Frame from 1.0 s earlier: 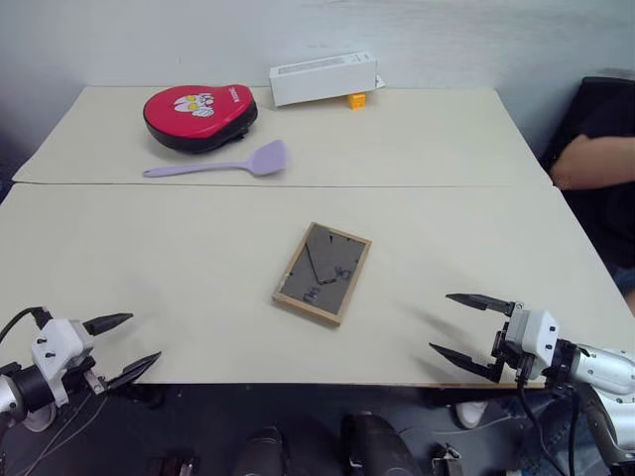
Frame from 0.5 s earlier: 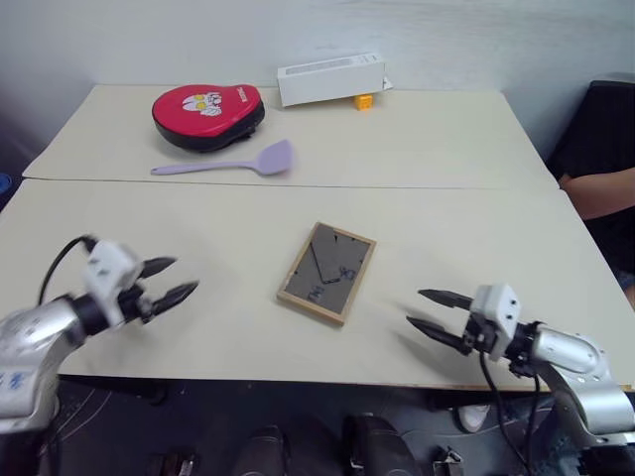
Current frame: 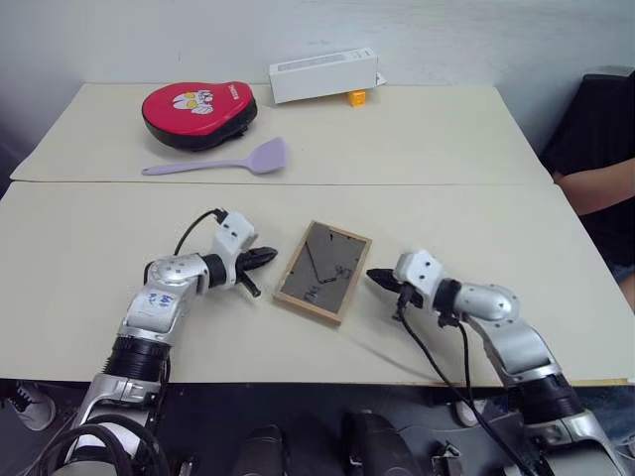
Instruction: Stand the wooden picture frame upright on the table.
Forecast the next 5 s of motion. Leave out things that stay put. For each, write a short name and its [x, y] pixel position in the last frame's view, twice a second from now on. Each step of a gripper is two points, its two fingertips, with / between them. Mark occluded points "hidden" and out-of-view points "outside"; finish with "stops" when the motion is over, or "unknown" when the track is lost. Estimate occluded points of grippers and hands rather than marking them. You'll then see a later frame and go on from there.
wooden picture frame: [323, 272] [321, 274] [317, 275] [319, 274] [320, 273] [326, 264] [297, 242] [310, 246] [315, 249] [320, 252] [317, 259]
left gripper: [275, 250]/[278, 252] [284, 270]/[286, 273] [266, 277]/[270, 281] [281, 292]/[288, 288] [300, 298]/[309, 289] [311, 292]/[316, 287] [278, 286]/[283, 285] [287, 290]/[293, 290] [291, 292]/[297, 292] [295, 295]/[302, 295] [290, 299]/[295, 295]
right gripper: [366, 271]/[366, 274] [356, 268]/[356, 271] [353, 274]/[353, 278] [354, 287]/[354, 291] [355, 294]/[355, 297] [358, 294]/[358, 297] [382, 239]/[375, 262] [359, 235]/[353, 275] [347, 247]/[343, 295] [335, 260]/[333, 314] [362, 225]/[358, 279]

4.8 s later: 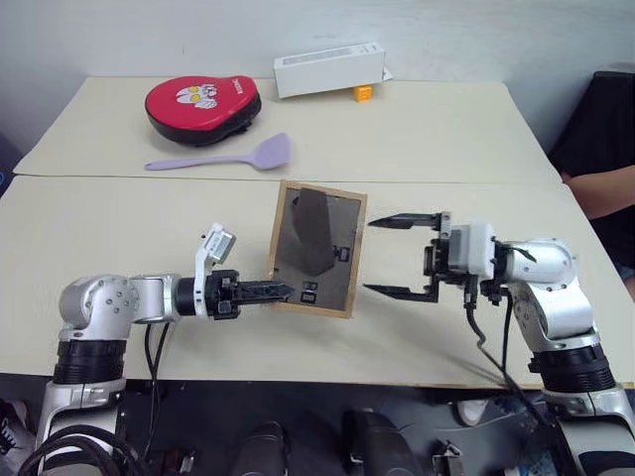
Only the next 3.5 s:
wooden picture frame: [317, 249] [316, 274] [319, 270] [313, 257] [338, 212] [354, 196] [359, 198] [361, 196]
left gripper: [290, 295]/[295, 291] [292, 306]/[296, 302] [296, 304]/[301, 299] [259, 276]/[264, 262] [222, 253]/[236, 277] [212, 255]/[230, 298] [210, 266]/[228, 308] [196, 280]/[216, 319]
right gripper: [367, 224]/[362, 285] [354, 226]/[351, 272] [339, 236]/[341, 261] [335, 232]/[338, 252] [348, 223]/[345, 236] [356, 224]/[348, 231] [372, 232]/[358, 250] [397, 242]/[380, 275]

